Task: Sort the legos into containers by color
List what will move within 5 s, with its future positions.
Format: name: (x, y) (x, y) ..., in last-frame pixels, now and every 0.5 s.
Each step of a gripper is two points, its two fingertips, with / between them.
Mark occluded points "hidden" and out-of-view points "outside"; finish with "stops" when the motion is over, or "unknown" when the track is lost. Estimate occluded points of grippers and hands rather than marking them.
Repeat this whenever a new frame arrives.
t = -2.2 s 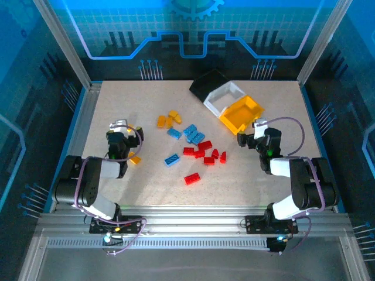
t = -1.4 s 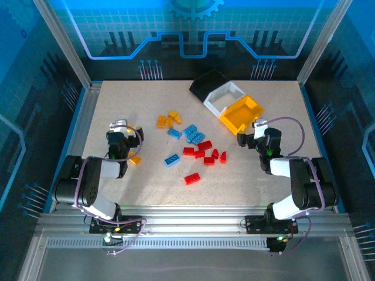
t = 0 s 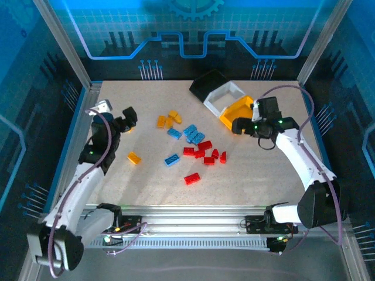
black container: (209, 86) (209, 86) (209, 86) (209, 86) (193, 95) (183, 102) (181, 104) stops
white container: (224, 100) (224, 100) (224, 100) (224, 100) (213, 106) (205, 111) stops
yellow container: (241, 115) (241, 115) (241, 115) (241, 115) (233, 118) (228, 121) stops
yellow lego brick: (169, 122) (169, 122) (169, 122) (169, 122) (169, 122) (167, 126) (165, 129) stops
small yellow lego brick: (173, 114) (173, 114) (173, 114) (173, 114) (173, 115) (170, 118) (168, 122) stops
robot's left gripper: (108, 118)/(128, 109) (128, 154)/(145, 145) (127, 165)/(145, 155) (125, 170)/(143, 160) (124, 173)/(141, 162) (125, 173)/(142, 162) (129, 172)/(146, 161) (138, 167)/(154, 157) (137, 169)/(153, 159) (136, 170)/(152, 161) (136, 173)/(152, 163)
robot's right gripper: (236, 127)/(254, 130) (228, 156)/(243, 159) (241, 125)/(255, 135) (242, 120)/(252, 128) (240, 124)/(245, 126) (233, 130)/(238, 131) (229, 124)/(242, 126) (222, 160)/(235, 160) (220, 161)/(231, 161) (220, 161)/(228, 161) (222, 159)/(226, 159)

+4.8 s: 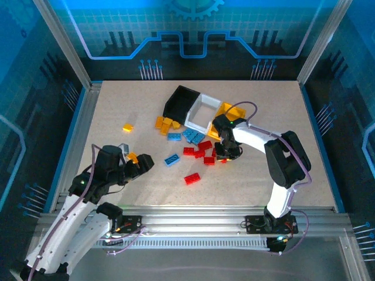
small red lego brick: (224, 157) (226, 144) (229, 125) (217, 129) (217, 129) (217, 129) (217, 129) (217, 129) (217, 129) hidden hidden
long red lego brick: (192, 179) (192, 179) (192, 179) (192, 179) (192, 179) (192, 179) (192, 179) (192, 179) (194, 176) (197, 168) (213, 140)
robot's left gripper: (136, 172)/(152, 162) (138, 172)/(153, 161) (144, 174)/(160, 163) (145, 175)/(161, 163) (148, 173)/(163, 161) (143, 177)/(158, 165) (139, 182)/(154, 170) (139, 183)/(154, 171) (138, 184)/(154, 172) (137, 185)/(153, 173) (132, 187)/(149, 173)
robot's right gripper: (221, 159)/(226, 159) (223, 145)/(228, 145) (226, 125)/(231, 126) (224, 122)/(232, 123) (211, 156)/(224, 154) (190, 181)/(209, 173) (184, 183)/(202, 174) (184, 184)/(201, 176) (187, 182)/(200, 176) (189, 179)/(201, 174) (209, 134)/(221, 134)

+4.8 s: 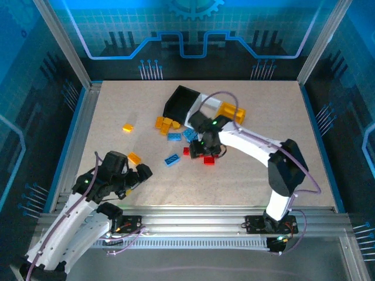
long red lego brick: (204, 153) (226, 122) hidden hidden hidden hidden hidden hidden hidden hidden hidden
yellow lego brick: (134, 158) (134, 158) (134, 158) (134, 158) (134, 158) (134, 158) (135, 159) (142, 142) (156, 121) (172, 109) (183, 103)
robot's left gripper: (133, 188)/(150, 175) (132, 182)/(149, 169) (127, 180)/(143, 164) (127, 179)/(143, 164) (129, 166)/(143, 153) (130, 168)/(142, 158) (132, 166)/(140, 159) (137, 154)/(141, 150) (165, 109)/(170, 105) (177, 106)/(183, 102) (175, 106)/(183, 100)
robot's right gripper: (196, 156)/(208, 154) (219, 121)/(230, 124) (218, 118)/(233, 122) (210, 144)/(227, 145) (204, 148)/(219, 148) (204, 145)/(217, 146) (203, 145)/(215, 146) (202, 136)/(214, 138) (205, 130)/(216, 134) (209, 134)/(221, 138) (212, 137)/(224, 141)

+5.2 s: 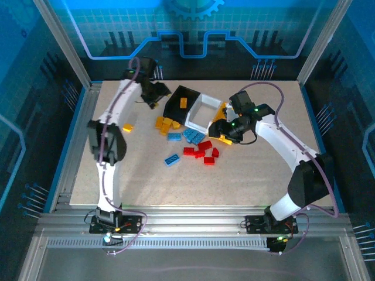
robot's left gripper: (158, 105)/(167, 97) (124, 125)/(135, 115) (122, 135)/(131, 124) (125, 130)/(133, 120) (126, 132)/(131, 124) (126, 132)/(130, 126) (150, 123)/(154, 116) (137, 113)/(148, 104) (125, 128)/(139, 124) (126, 130)/(139, 126) (127, 128)/(134, 126)
robot's right gripper: (210, 136)/(222, 140) (202, 142)/(215, 145) (200, 143)/(213, 146) (200, 144)/(213, 147) (199, 145)/(212, 148) (199, 145)/(212, 148) (201, 146)/(214, 149) (203, 147)/(216, 150) (198, 145)/(211, 148) stops

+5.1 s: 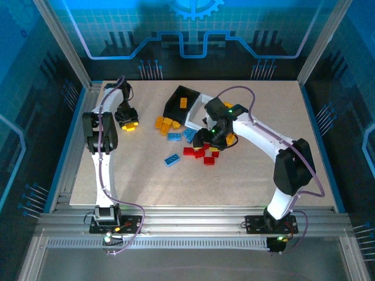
small yellow lego brick: (130, 126) (142, 121) (183, 100) (184, 107) (185, 112) stops
yellow lego brick: (165, 129) (165, 129) (165, 129) (165, 129) (165, 129) (165, 129) (165, 129) (163, 124) (162, 120) (161, 116) (175, 102)
robot's left gripper: (127, 128)/(134, 126) (140, 123)/(147, 119) (180, 101)/(186, 96) (177, 106)/(186, 97) (154, 116)/(167, 113) (161, 127)/(171, 127) (160, 129)/(170, 130) (160, 130)/(167, 130) (159, 132)/(166, 132) (158, 116)/(164, 115) (172, 101)/(178, 99)
robot's right gripper: (196, 148)/(210, 150) (197, 146)/(211, 148) (213, 146)/(226, 149) (214, 147)/(228, 150) (212, 148)/(224, 151) stops

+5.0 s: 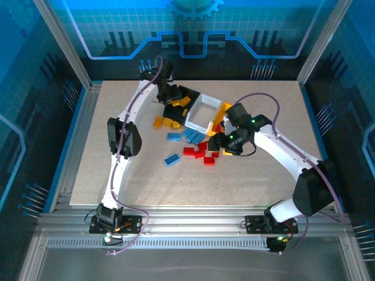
blue lego brick: (172, 160) (172, 160) (172, 160) (172, 160) (171, 160) (171, 160) (185, 137) (200, 114) (204, 118) stops
robot's left gripper: (172, 101)/(178, 99) (172, 104)/(182, 101) (176, 142)/(188, 148) (171, 155)/(182, 162) (166, 158)/(176, 163) (168, 160)/(173, 162) (176, 137)/(182, 138) (201, 108)/(206, 107) (199, 111)/(209, 109) (170, 121)/(185, 122) (165, 137)/(179, 138)
robot's right gripper: (210, 150)/(223, 153) (211, 150)/(224, 153) (218, 144)/(231, 148) (219, 147)/(234, 152) (219, 147)/(234, 152) (219, 147)/(233, 151) (220, 145)/(234, 150) (223, 144)/(237, 149) (223, 143)/(237, 149) (222, 146)/(235, 152) (219, 148)/(233, 154)

